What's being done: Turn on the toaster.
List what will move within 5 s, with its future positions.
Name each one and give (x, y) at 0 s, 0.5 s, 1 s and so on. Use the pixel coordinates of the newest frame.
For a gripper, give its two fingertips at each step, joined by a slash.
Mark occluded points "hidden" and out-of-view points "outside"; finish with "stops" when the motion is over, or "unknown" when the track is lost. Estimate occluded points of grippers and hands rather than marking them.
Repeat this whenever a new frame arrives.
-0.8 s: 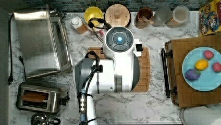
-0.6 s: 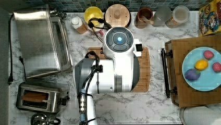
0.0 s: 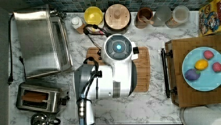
gripper: (112, 62)/(109, 60) (98, 69)/(95, 68) (83, 81)/(80, 81) (76, 95)/(73, 95) (70, 96)/(66, 96) (68, 101)/(65, 101) (70, 104)/(66, 104) (67, 103)/(64, 104) (66, 103)/(63, 103) (68, 100)/(66, 101) (70, 98)/(67, 98)

